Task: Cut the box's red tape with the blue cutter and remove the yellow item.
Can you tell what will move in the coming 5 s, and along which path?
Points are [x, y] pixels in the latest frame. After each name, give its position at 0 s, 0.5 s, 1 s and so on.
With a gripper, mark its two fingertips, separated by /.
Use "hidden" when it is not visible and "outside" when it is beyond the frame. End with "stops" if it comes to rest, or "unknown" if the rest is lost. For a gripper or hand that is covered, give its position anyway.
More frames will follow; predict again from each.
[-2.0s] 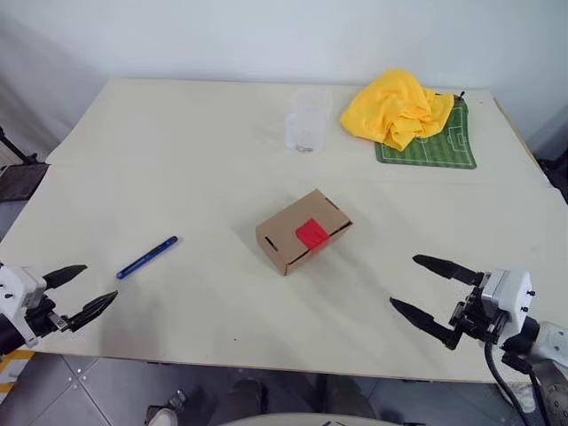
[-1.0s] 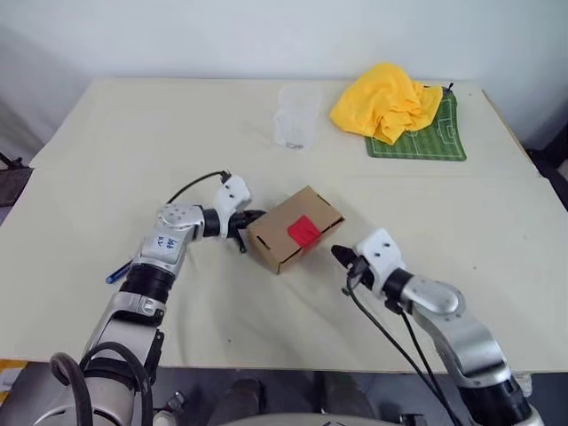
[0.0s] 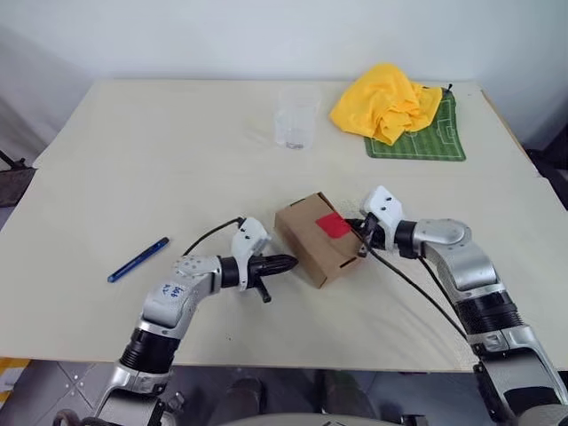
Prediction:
cardboard box with red tape: [320, 240] [323, 241] [323, 241] [327, 242] [327, 242] [329, 242] [329, 242] [329, 242] [329, 242] [333, 243] [335, 243]
blue cutter: [138, 260] [141, 259] [139, 260] [145, 257] [147, 257] [151, 255] [178, 265] [239, 293] [300, 320] [317, 326] [322, 326]
left gripper: [297, 259]/[297, 262] [211, 258]/[218, 268] [57, 263]/[83, 289] [91, 254]/[109, 283] [127, 250]/[142, 269] [140, 257]/[146, 266] [171, 270]/[173, 275] [230, 294]/[231, 300] [288, 319]/[288, 324] [303, 324]/[303, 329] [307, 324]/[307, 329]
right gripper: [343, 220]/[342, 224] [388, 210]/[384, 227] [365, 242]/[358, 299] [369, 254]/[363, 315] [371, 255]/[364, 313] [370, 257]/[362, 316] [364, 268]/[357, 319] [352, 291]/[349, 322] [340, 313]/[341, 325] [334, 317]/[336, 326] [334, 319]/[336, 329]

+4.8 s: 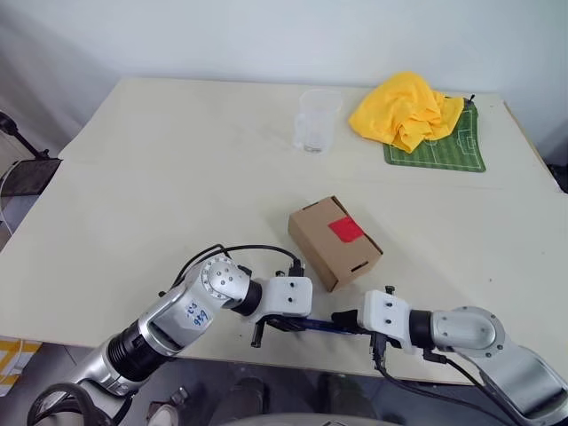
blue cutter: [321, 326] [323, 326] [323, 323] [323, 320] [322, 319] [323, 319] [322, 319] [312, 317] [337, 311] [352, 310] [355, 306]
left gripper: [306, 324]/[306, 329] [308, 324]/[308, 329] [308, 322]/[308, 327] [308, 319]/[308, 325] [307, 318]/[307, 324] [308, 318]/[308, 324] [308, 317]/[308, 324] [298, 312]/[297, 321] [315, 299]/[312, 310] [334, 298]/[330, 308] [334, 295]/[331, 305]
right gripper: [331, 315]/[334, 327] [340, 326]/[341, 333] [344, 330]/[344, 335] [344, 321]/[344, 327] [336, 319]/[336, 323] [325, 318]/[325, 322] [314, 317]/[314, 322] [351, 309]/[351, 323] [370, 300]/[362, 327] [344, 298]/[331, 319] [346, 296]/[338, 310]

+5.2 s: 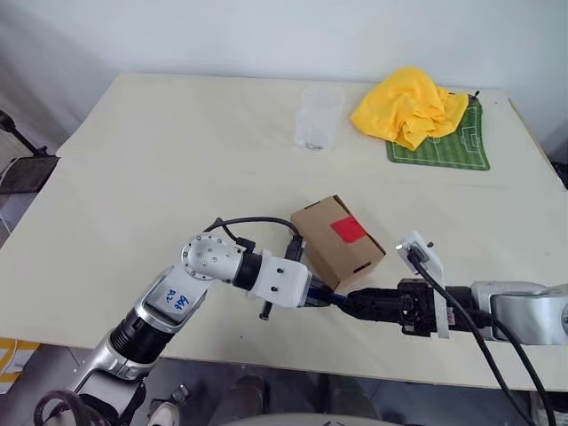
blue cutter: [357, 305] [358, 303] [358, 302] [358, 302] [357, 302] [357, 303] [355, 303] [424, 276] [446, 244] [439, 216] [408, 215]
left gripper: [335, 294]/[331, 304] [335, 292]/[331, 302] [335, 290]/[330, 300] [335, 290]/[331, 300] [336, 292]/[332, 301] [338, 293]/[335, 303] [341, 253]/[330, 299] [247, 204]/[257, 237] [284, 215]/[288, 229] [316, 222]/[316, 226] [327, 229]/[327, 232]
right gripper: [346, 296]/[340, 307] [342, 292]/[334, 303] [339, 288]/[332, 298] [337, 288]/[332, 296] [338, 291]/[333, 298] [338, 294]/[334, 299] [344, 295]/[339, 300] [420, 265]/[414, 274] [444, 237]/[439, 245] [439, 211]/[434, 219] [399, 208]/[396, 216]

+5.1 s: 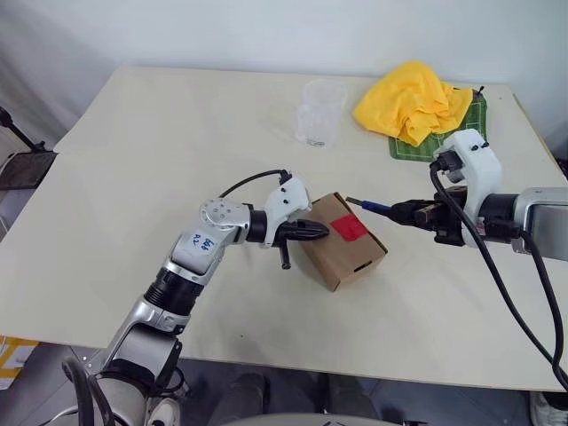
blue cutter: [401, 215] [399, 221] [400, 223] [400, 225] [398, 226] [402, 234] [412, 251] [430, 254] [453, 228] [452, 247] [446, 268]
left gripper: [329, 230]/[329, 233] [333, 231]/[333, 234] [333, 231]/[333, 234] [333, 230]/[333, 233] [337, 231]/[337, 233] [340, 233]/[340, 235] [341, 234]/[341, 237] [340, 233]/[340, 235] [317, 227]/[317, 230] [246, 237]/[246, 239] [269, 245]/[269, 248]
right gripper: [391, 208]/[389, 216] [389, 213]/[386, 222] [390, 216]/[387, 224] [391, 218]/[388, 226] [390, 219]/[387, 227] [395, 227]/[392, 235] [406, 245]/[404, 252] [426, 250]/[423, 257] [451, 223]/[447, 230] [456, 246]/[448, 253] [416, 241]/[403, 251]

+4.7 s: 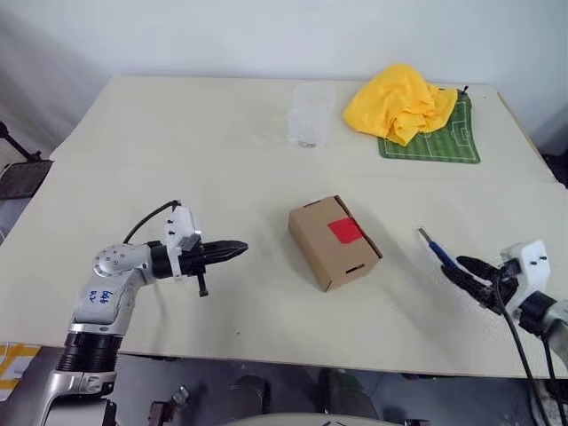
cardboard box with red tape: [334, 242] [334, 242] [325, 243] [321, 244] [317, 245] [316, 246] [316, 246] [318, 246] [322, 246] stops
blue cutter: [446, 261] [446, 273] [440, 266] [443, 270] [446, 274] stops
left gripper: [248, 245]/[248, 248] [283, 245]/[283, 248] [294, 243]/[294, 246] [299, 241]/[299, 244] [305, 239]/[305, 242] [318, 239]/[318, 241] [320, 237]/[320, 240] [324, 238]/[324, 241] stops
right gripper: [456, 258]/[441, 266] [390, 229]/[378, 241] [358, 255]/[357, 264] [360, 245]/[352, 255] [363, 236]/[347, 245] [360, 235]/[338, 245] [369, 240]/[344, 251] [373, 235]/[346, 248] [385, 233]/[356, 249] [390, 234]/[361, 248] [369, 239]/[357, 246]

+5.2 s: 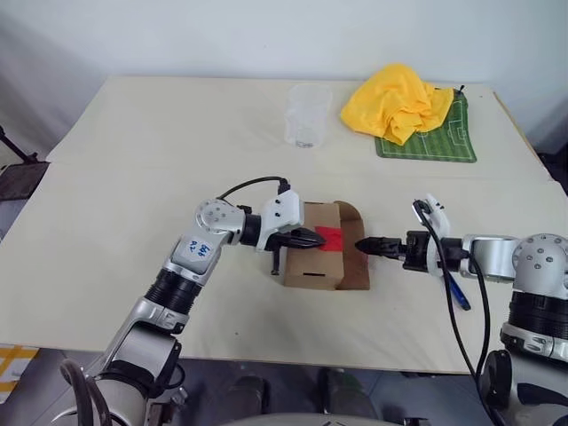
cardboard box with red tape: [324, 246] [323, 246] [320, 245] [324, 243] [341, 239] [367, 232] [378, 225] [378, 223] [374, 222] stops
blue cutter: [447, 276] [446, 275] [442, 275] [445, 276] [453, 278] [460, 281] [463, 282] [462, 281] [457, 277] [453, 274] [452, 273]
left gripper: [326, 240]/[326, 242] [325, 240]/[325, 242] [323, 240]/[323, 242] [320, 235]/[320, 238] [317, 226]/[317, 229] [331, 233]/[331, 236] [339, 253]/[339, 255] [337, 237]/[338, 244] [329, 208]/[331, 228] [343, 225]/[343, 230] [323, 228]/[323, 231]
right gripper: [357, 243]/[355, 246] [350, 247]/[348, 249] [341, 250]/[340, 252] [347, 251]/[346, 254] [364, 243]/[364, 246] [389, 223]/[388, 226] [394, 209]/[394, 212] [396, 208]/[396, 211] [398, 203]/[397, 206] [398, 201]/[398, 204] [408, 201]/[407, 203]

